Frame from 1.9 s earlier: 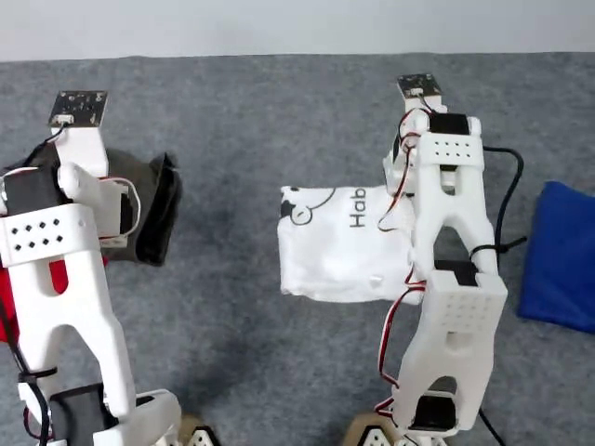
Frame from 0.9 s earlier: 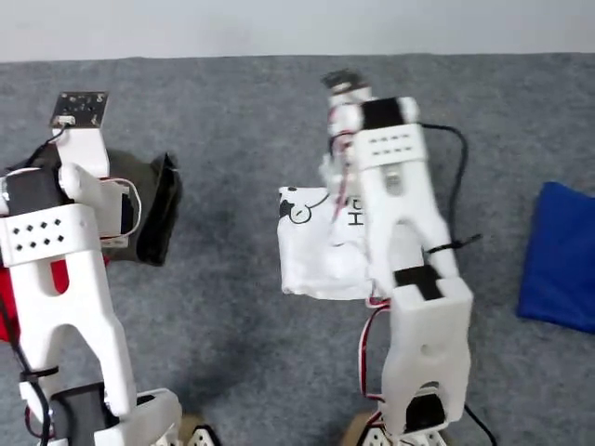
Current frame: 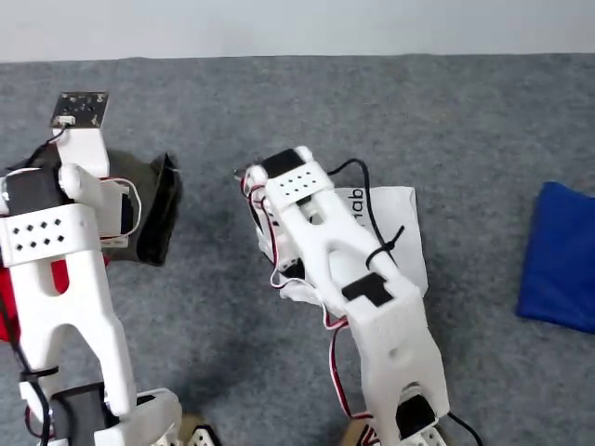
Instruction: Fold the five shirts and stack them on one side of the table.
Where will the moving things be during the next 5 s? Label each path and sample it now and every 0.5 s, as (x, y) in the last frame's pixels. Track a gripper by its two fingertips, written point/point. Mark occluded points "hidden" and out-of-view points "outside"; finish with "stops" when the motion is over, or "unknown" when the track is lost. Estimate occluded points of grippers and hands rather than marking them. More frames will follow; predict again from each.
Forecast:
white printed shirt: (351, 243) (349, 245) (349, 245) (349, 245) (349, 245) (346, 249) (368, 233) (388, 210) (391, 203) stops
right gripper: (287, 263)/(297, 258) (277, 282)/(286, 276) (293, 233)/(304, 228) (367, 235)/(385, 232) (374, 236)/(409, 232) (376, 243)/(395, 240) (401, 216)/(413, 213) (422, 182)/(441, 174) (419, 164)/(448, 166) (398, 174)/(434, 189) (383, 201)/(414, 213)

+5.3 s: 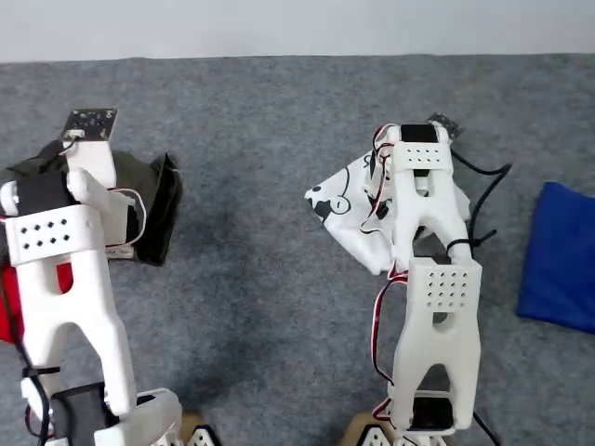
white printed shirt: (390, 203) (406, 198) (458, 192) (519, 196) (563, 236) (579, 258) (583, 259) stops
right gripper: (379, 213)/(404, 223) (405, 205)/(416, 209) (464, 192)/(474, 195) (525, 197)/(535, 199) (578, 241)/(586, 245) outside outside outside outside outside outside

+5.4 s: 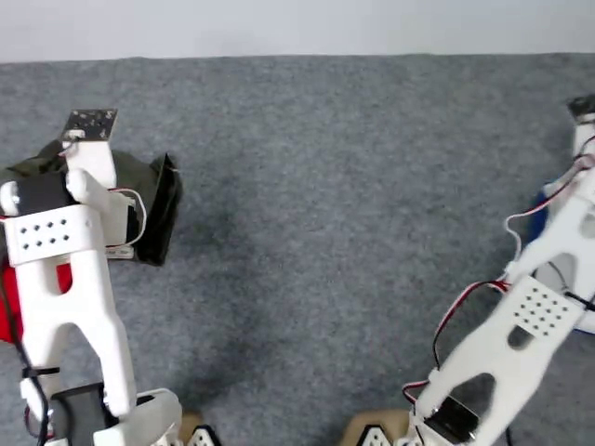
white printed shirt: (586, 260) (586, 260) (586, 260) (586, 266) (588, 272) stops
dark olive shirt: (82, 204) (82, 204) (82, 204) (82, 204) (82, 204) (82, 204) (82, 204) (82, 204) (82, 204) (84, 192) (180, 197)
left gripper: (122, 242)/(109, 242) (122, 242)/(109, 242) (122, 242)/(109, 242) (122, 242)/(109, 242) (122, 242)/(109, 242) (122, 242)/(109, 242) (118, 241)/(104, 241) (118, 231)/(97, 229) (131, 225)/(106, 217) (155, 184)/(140, 179) (260, 167)/(250, 163)
right gripper: (553, 208)/(577, 215) (552, 244)/(573, 251) (545, 285)/(562, 293) outside outside outside (555, 210)/(572, 213) (556, 189)/(572, 191) (550, 203)/(565, 205) (529, 242)/(544, 244) (513, 271)/(528, 271)

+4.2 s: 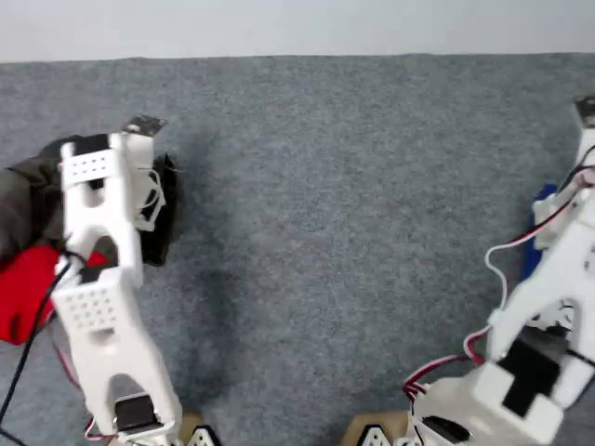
dark olive shirt: (82, 204) (86, 184) (244, 206) (267, 234) (267, 234) (267, 234) (267, 234) (267, 234) (267, 232) (269, 226) (274, 251)
left gripper: (140, 228)/(115, 217) (165, 155)/(156, 153) (323, 175)/(313, 170) (315, 192)/(275, 175) (198, 165)/(160, 164) (178, 182)/(155, 178) (173, 172)/(158, 167) (184, 185)/(156, 179) (178, 182)/(170, 178) (192, 167)/(184, 164) (177, 286)/(168, 282)
right gripper: (540, 221)/(555, 223) (522, 256)/(536, 257) (508, 281)/(522, 281) (504, 284)/(518, 284) (503, 286)/(516, 286) (491, 293)/(505, 293) (476, 295)/(490, 293) (468, 294)/(482, 291) (467, 294)/(481, 291) (467, 294)/(481, 291) (462, 289)/(477, 286)

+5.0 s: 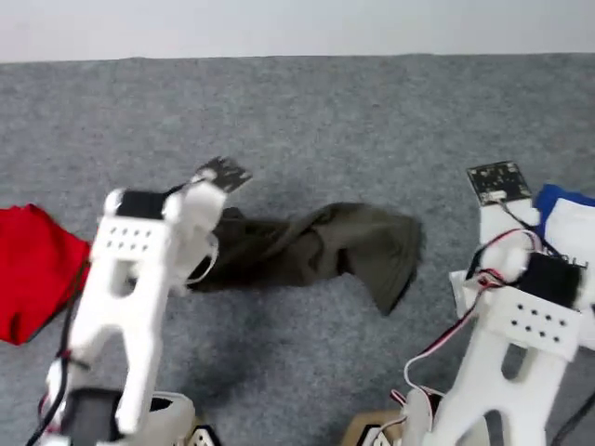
dark olive shirt: (274, 251) (268, 256) (266, 257) (266, 261) (266, 265) (266, 264) (266, 264) (268, 249) (272, 230) (276, 204) (280, 154)
left gripper: (177, 286)/(168, 282) (155, 304)/(146, 300) (146, 310)/(138, 307) (145, 309)/(137, 305) (145, 307)/(137, 304) (145, 307)/(137, 303) (145, 307)/(137, 303) (143, 267)/(135, 263) (141, 217)/(132, 214) (137, 156)/(127, 154) (111, 64)/(97, 63)
right gripper: (462, 289)/(477, 286) (406, 243)/(429, 238) (363, 203)/(396, 196) (352, 236)/(380, 227) (352, 255)/(374, 247) (355, 248)/(372, 242) (357, 242)/(369, 237) (379, 210)/(389, 206) (405, 171)/(416, 168) (430, 127)/(442, 124) (459, 75)/(473, 71)

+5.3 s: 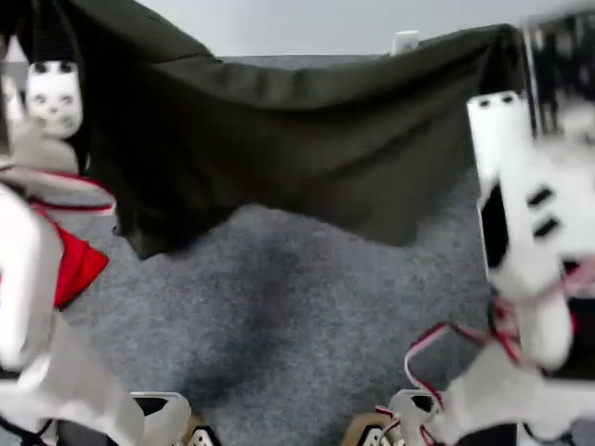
dark olive shirt: (274, 133) (290, 229) (295, 232) (298, 236) (298, 246) (298, 256) (300, 252) (301, 248) (296, 252) (291, 272) (286, 286)
left gripper: (58, 39)/(41, 39) (9, 177)/(0, 180) (99, 138)/(89, 138) (176, 112)/(167, 109) (205, 133)/(196, 129) (234, 153)/(225, 150) (234, 141)/(225, 137) (233, 130)/(225, 125) (198, 131)/(190, 127) (182, 168)/(174, 163) (153, 247)/(145, 242)
right gripper: (488, 82)/(506, 79) (561, 194)/(581, 197) (508, 153)/(523, 152) (464, 124)/(474, 119) (449, 141)/(459, 136) (434, 157)/(443, 152) (436, 149)/(446, 145) (438, 142)/(448, 137) (437, 158)/(446, 154) (435, 195)/(444, 189) (437, 226)/(446, 220)

